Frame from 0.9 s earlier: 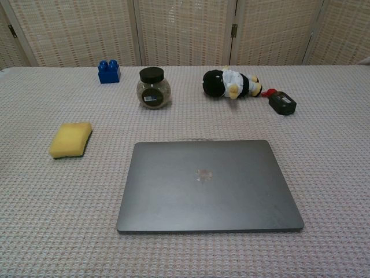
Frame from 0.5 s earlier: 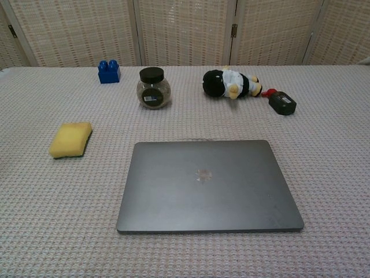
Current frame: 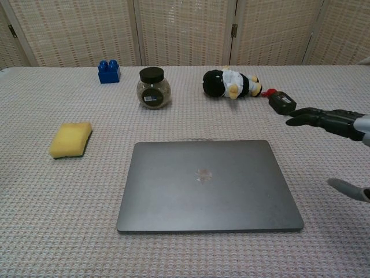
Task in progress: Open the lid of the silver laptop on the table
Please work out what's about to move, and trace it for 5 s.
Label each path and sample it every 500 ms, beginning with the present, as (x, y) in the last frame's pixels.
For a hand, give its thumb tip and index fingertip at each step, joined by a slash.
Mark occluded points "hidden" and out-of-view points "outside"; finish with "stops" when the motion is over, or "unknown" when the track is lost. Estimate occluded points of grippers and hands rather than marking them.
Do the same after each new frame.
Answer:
silver laptop: (207, 186) (207, 186) (207, 186) (207, 186) (206, 181) (204, 174) (202, 163) (199, 153) (198, 148) (198, 144) (197, 142)
left robot hand: outside outside outside outside outside outside (0, 246)/(10, 177) (46, 229)/(82, 170) (92, 210)/(128, 165) (131, 190)/(155, 158) (143, 179)/(160, 159)
right robot hand: (328, 181)/(286, 123) (244, 217)/(196, 167) (217, 237)/(168, 189) (209, 236)/(161, 188) (204, 226)/(158, 185) (202, 213)/(156, 178) (200, 189)/(153, 158) (196, 164)/(149, 137) (193, 153)/(148, 128) (193, 147)/(149, 121) (195, 150)/(152, 125)

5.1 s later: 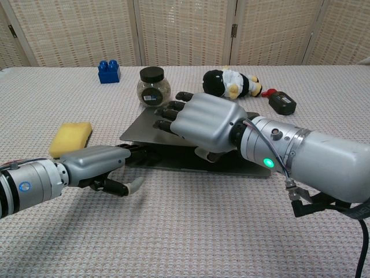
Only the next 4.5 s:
silver laptop: (197, 142) (196, 140) (196, 135) (195, 119) (195, 102) (195, 96) stops
left robot hand: (144, 178)/(161, 159) (145, 178)/(161, 159) (144, 178)/(161, 161) (144, 180)/(161, 162) (144, 182)/(161, 163) (144, 182)/(162, 164) (137, 176)/(156, 154) (117, 161)/(142, 130) (56, 125)/(82, 88) outside
right robot hand: (195, 151)/(153, 126) (203, 151)/(162, 127) (208, 118)/(171, 90) (215, 82)/(183, 50) (224, 51)/(198, 19) (233, 34)/(213, 3) (243, 25)/(228, 0) (250, 15)/(243, 0) (331, 3)/(336, 0) outside

